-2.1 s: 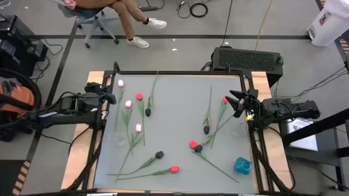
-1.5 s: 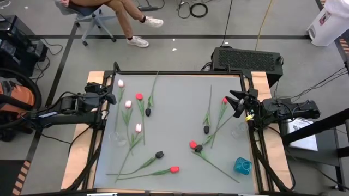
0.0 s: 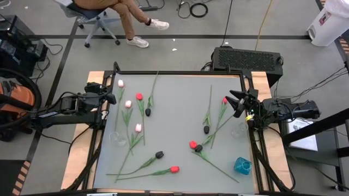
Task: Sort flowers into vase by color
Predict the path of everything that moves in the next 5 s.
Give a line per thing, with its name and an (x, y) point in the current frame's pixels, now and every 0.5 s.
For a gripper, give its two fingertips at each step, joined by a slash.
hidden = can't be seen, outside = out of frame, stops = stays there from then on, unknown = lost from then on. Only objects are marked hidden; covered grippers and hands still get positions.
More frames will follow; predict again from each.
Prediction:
robot's left gripper: (111, 86)/(113, 87) (111, 86)/(113, 87) (111, 86)/(113, 87) (111, 86)/(113, 87) (111, 86)/(113, 87) (114, 88)/(116, 88) (122, 95)/(123, 96) (125, 92)/(125, 92) (125, 83)/(125, 83) (121, 69)/(121, 69) (124, 64)/(124, 65)
robot's right gripper: (225, 97)/(229, 92) (225, 97)/(229, 91) (225, 97)/(229, 92) (225, 97)/(229, 92) (226, 96)/(229, 91) (228, 92)/(228, 93) (228, 90)/(227, 92) (229, 86)/(226, 89) (228, 82)/(228, 84) (228, 90)/(234, 92) (222, 104)/(231, 105)

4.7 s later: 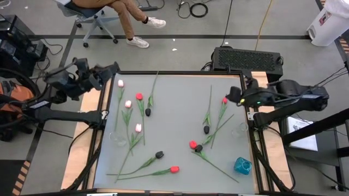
robot's left gripper: (121, 64)/(121, 65) (125, 65)/(126, 66) (125, 65)/(126, 66) (127, 68)/(127, 69) (128, 68)/(128, 69) (134, 69)/(134, 70) stops
robot's right gripper: (226, 98)/(233, 100) (222, 106)/(231, 107) (220, 106)/(230, 105) (224, 109)/(233, 108) (225, 115)/(234, 115) (221, 111)/(229, 112) (220, 109)/(228, 110) (217, 112)/(225, 112) (218, 112)/(226, 113) (219, 113)/(223, 113) (221, 113)/(222, 113)

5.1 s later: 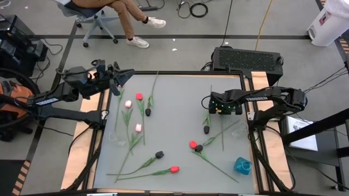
red tulip: (221, 119) (221, 119) (216, 110) (207, 88) (191, 73) (182, 78) (177, 83) (177, 86) stops
robot's left gripper: (135, 70)/(136, 71) (135, 70)/(136, 71) (135, 70)/(136, 71) (135, 70)/(136, 71) (136, 73)/(136, 75) (139, 76)/(139, 78) (161, 82)/(161, 85) (169, 78)/(169, 84) (173, 79)/(173, 84) (179, 80)/(179, 85) (179, 82)/(179, 85)
robot's right gripper: (221, 113)/(221, 113) (220, 112)/(220, 112) (214, 102)/(214, 102) (205, 82)/(205, 82) (186, 69)/(186, 69) (175, 79)/(175, 79) (175, 82)/(175, 82) (175, 87)/(175, 87) stops

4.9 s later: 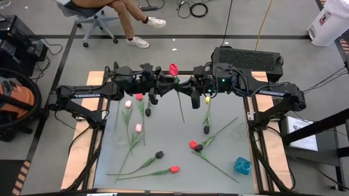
red tulip: (177, 87) (177, 88) (177, 88) (163, 88) (142, 88) (120, 98) (102, 112) (98, 118) (98, 120) (98, 120) (97, 123)
robot's left gripper: (179, 81)/(179, 85) (179, 84)/(179, 84) (179, 84)/(179, 84) (169, 83)/(169, 83) (145, 81)/(145, 82) (122, 94)/(122, 94) (100, 113)/(100, 113) (98, 119)/(98, 119) (98, 120)/(98, 121) (99, 120)/(99, 120) (98, 124)/(97, 124)
robot's right gripper: (174, 88)/(175, 87) (174, 88)/(175, 88) (174, 89)/(175, 87) (176, 91)/(176, 87) (178, 94)/(179, 89) stops

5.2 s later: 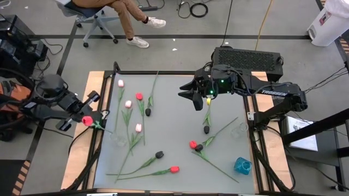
red tulip: (97, 125) (99, 127) (103, 128) (103, 128) (103, 128) (106, 128) (108, 128) (108, 129) stops
robot's left gripper: (97, 126)/(97, 126) (100, 129)/(100, 129) (103, 129)/(103, 129) (104, 128)/(103, 129) (104, 128)/(103, 129) (107, 125)/(102, 129) stops

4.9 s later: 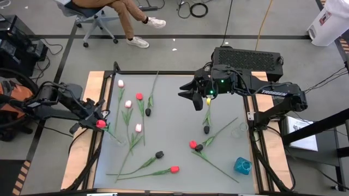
red tulip: (109, 131) (109, 131) (109, 131) (110, 131) (109, 139) (110, 143) stops
robot's left gripper: (107, 126)/(102, 132) (108, 126)/(103, 132) (108, 125)/(103, 131) (110, 123)/(102, 133) (112, 121)/(100, 135) (111, 114)/(101, 130) (110, 108)/(103, 121) (108, 111)/(105, 116) (107, 113)/(107, 113) stops

